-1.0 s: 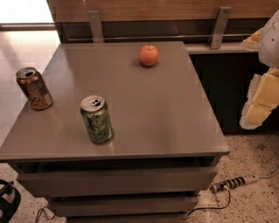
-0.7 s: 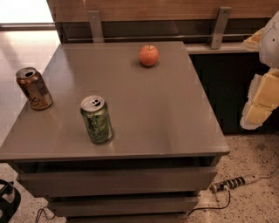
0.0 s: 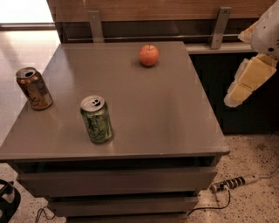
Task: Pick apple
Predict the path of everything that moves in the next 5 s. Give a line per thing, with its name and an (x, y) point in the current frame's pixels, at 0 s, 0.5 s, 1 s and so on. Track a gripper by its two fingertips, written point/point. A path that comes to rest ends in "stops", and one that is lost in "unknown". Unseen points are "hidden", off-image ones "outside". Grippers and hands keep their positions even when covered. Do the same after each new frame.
robot gripper: (230, 103)/(239, 37) (211, 89)/(228, 34) (194, 80)/(217, 37) (190, 76)/(215, 36) (187, 73)/(212, 35) (173, 64)/(199, 33) (164, 61)/(189, 35) (157, 62)/(181, 40) (149, 64)/(173, 45) (145, 64)/(168, 44) (141, 63)/(164, 43)

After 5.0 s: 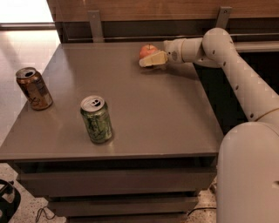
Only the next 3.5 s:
red apple: (149, 56) (149, 55) (149, 54) (149, 54) (148, 54) (146, 52) (145, 47) (143, 41)
robot gripper: (141, 63)/(164, 43) (140, 61)/(157, 45) (139, 60)/(150, 47) (139, 59)/(148, 47) (138, 59)/(147, 47) (137, 57)/(145, 45) (135, 52)/(144, 40) (134, 47)/(142, 35)

